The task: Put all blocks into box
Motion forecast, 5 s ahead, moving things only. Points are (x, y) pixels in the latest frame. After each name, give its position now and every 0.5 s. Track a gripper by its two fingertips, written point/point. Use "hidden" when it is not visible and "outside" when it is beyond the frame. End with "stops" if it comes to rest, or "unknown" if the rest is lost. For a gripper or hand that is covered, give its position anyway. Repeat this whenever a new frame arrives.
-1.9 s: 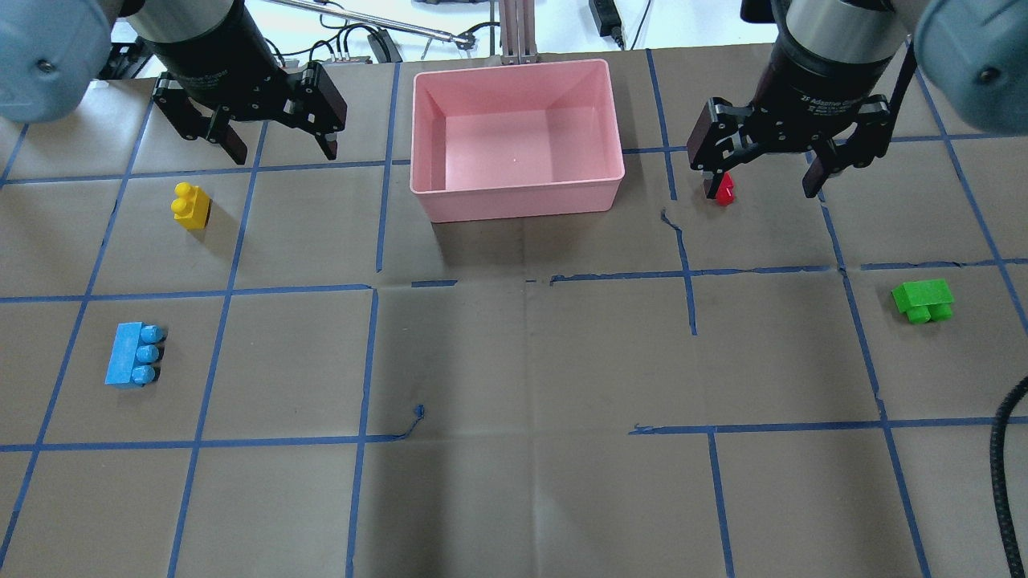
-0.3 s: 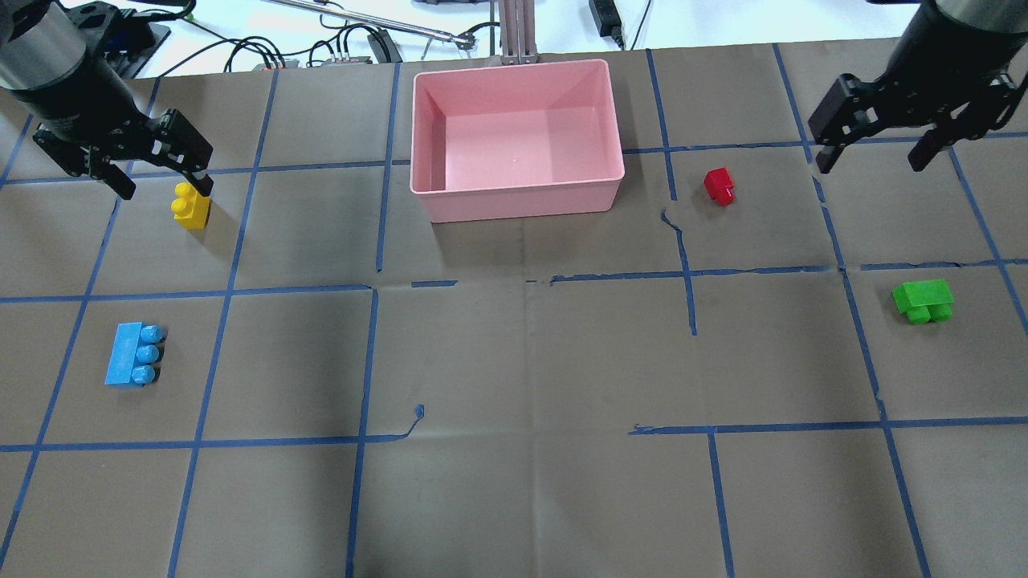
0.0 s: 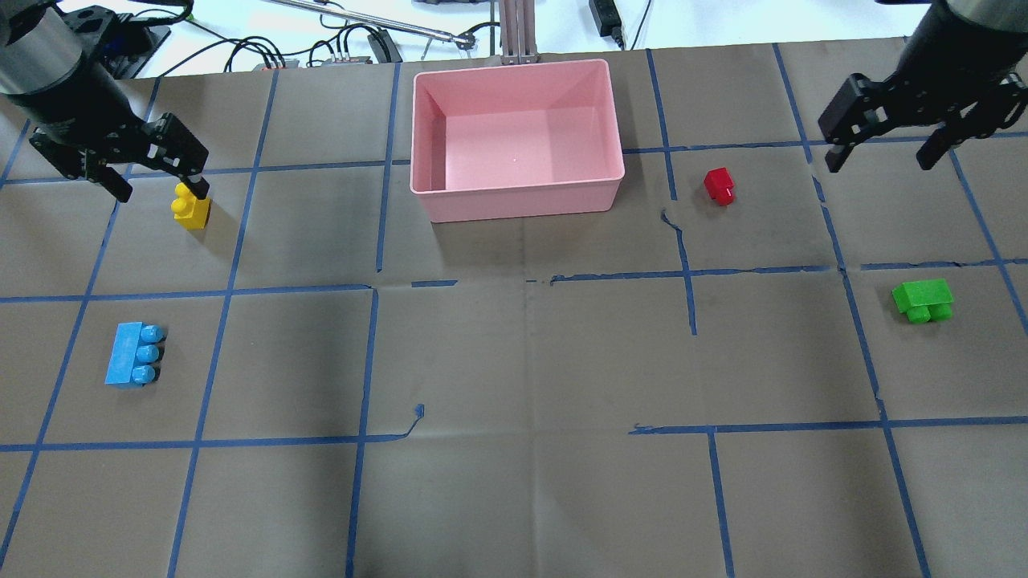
blue block: (135, 355) (135, 355) (135, 355) (135, 355) (135, 355) (134, 356) (129, 349) (160, 290) (215, 202) (300, 167) (388, 137)
green block: (924, 300) (924, 300) (924, 300) (924, 300) (924, 300) (926, 299) (953, 258) (940, 187) (891, 114) (851, 103) (812, 97)
robot's left gripper: (111, 222)/(176, 222) (109, 254)/(165, 258) (108, 251)/(162, 257) (108, 291)/(159, 298) (117, 331)/(168, 334) (120, 342)/(165, 345) (123, 338)/(157, 341) (141, 290)/(174, 294) (204, 190)/(238, 194) (338, 111)/(373, 111) (435, 101)/(469, 95)
robot's right gripper: (917, 161)/(998, 150) (966, 186)/outside (941, 233)/(1005, 224) (911, 286)/(969, 278) (901, 305)/(958, 298) (906, 309)/(947, 304) (930, 275)/(973, 268) (958, 181)/(1006, 176) (866, 119)/(920, 116) (774, 107)/(830, 107) (754, 107)/(810, 108)

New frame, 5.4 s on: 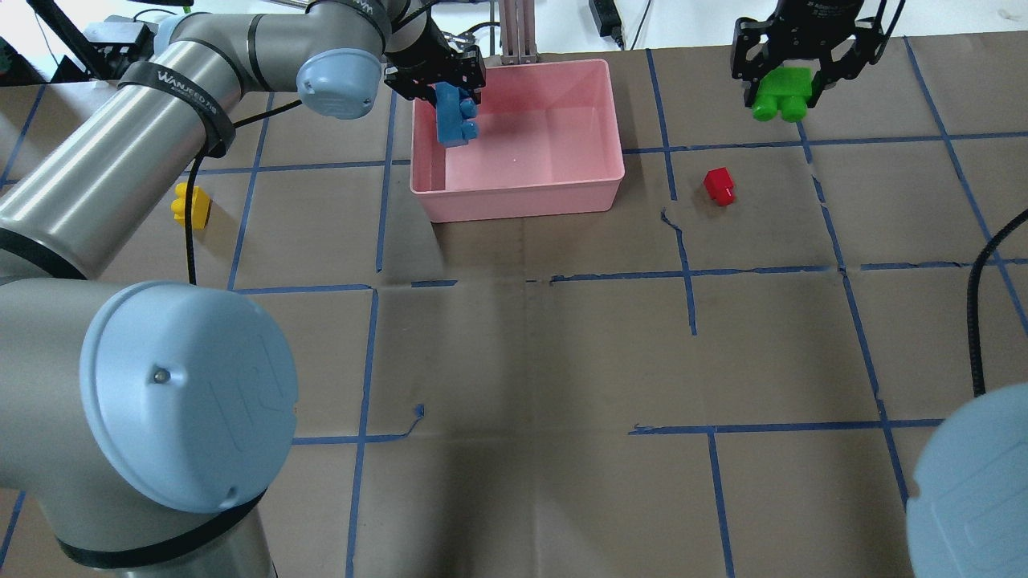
blue block: (456, 114) (457, 131) (457, 149) (458, 161) stops
green block: (782, 93) (708, 95) (633, 98) (552, 120) (536, 151) (527, 172) stops
yellow block: (191, 206) (191, 206) (191, 206) (191, 206) (191, 206) (191, 206) (198, 199) (253, 153) (381, 120) (421, 142) (435, 154)
robot's left gripper: (440, 103)/(476, 96) (395, 91)/(446, 79) (267, 107)/(320, 99) (186, 142)/(237, 138) (153, 183)/(201, 179) (164, 203)/(208, 203) (187, 204)/(205, 204) (251, 152)/(270, 153) (391, 115)/(411, 114) (422, 127)/(451, 124) (368, 127)/(428, 124)
robot's right gripper: (749, 101)/(804, 102) (701, 77)/(753, 78) (596, 90)/(641, 94) (531, 126)/(572, 132) (533, 118)/(586, 121) (602, 85)/(666, 87) (700, 97)/(767, 93) (721, 123)/(782, 115) (703, 167)/(755, 157) (700, 194)/(748, 184) (711, 196)/(731, 192)

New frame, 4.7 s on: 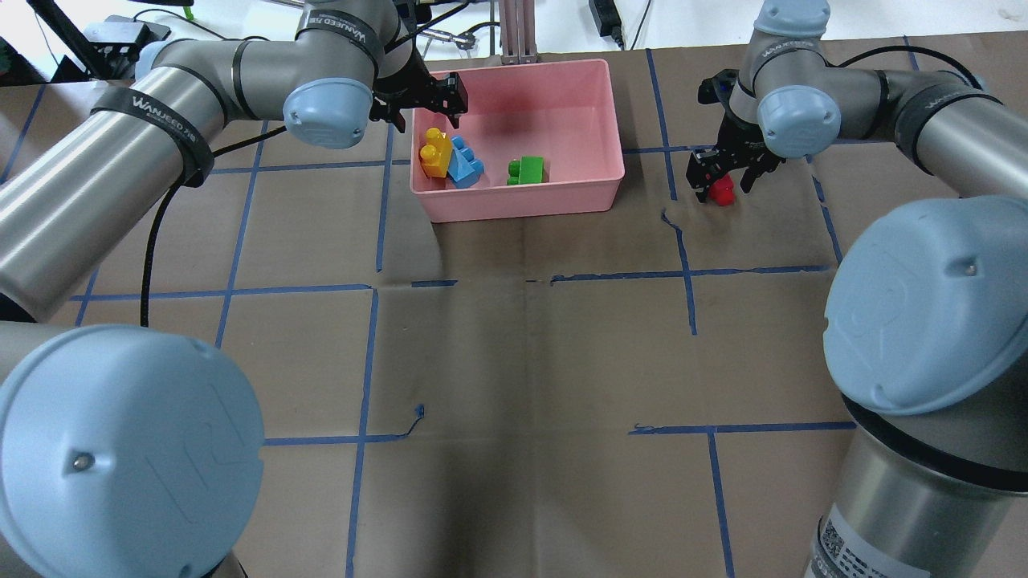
red block: (720, 186) (723, 188) (743, 112) (710, 69) (610, 100) (580, 124) (564, 155) (557, 167) stops
robot's left gripper: (405, 127)/(451, 123) (341, 133)/(405, 131) (288, 145)/(363, 143) (274, 138)/(353, 137) (266, 133)/(346, 131) stops
robot's right gripper: (701, 197)/(746, 187) (714, 187)/(732, 183) (730, 121)/(751, 118) (695, 79)/(718, 78) (597, 111)/(619, 111) (569, 136)/(601, 136) (556, 128)/(613, 129) (567, 113)/(627, 113) (622, 100)/(691, 96) (669, 122)/(749, 118) (699, 157)/(785, 153)

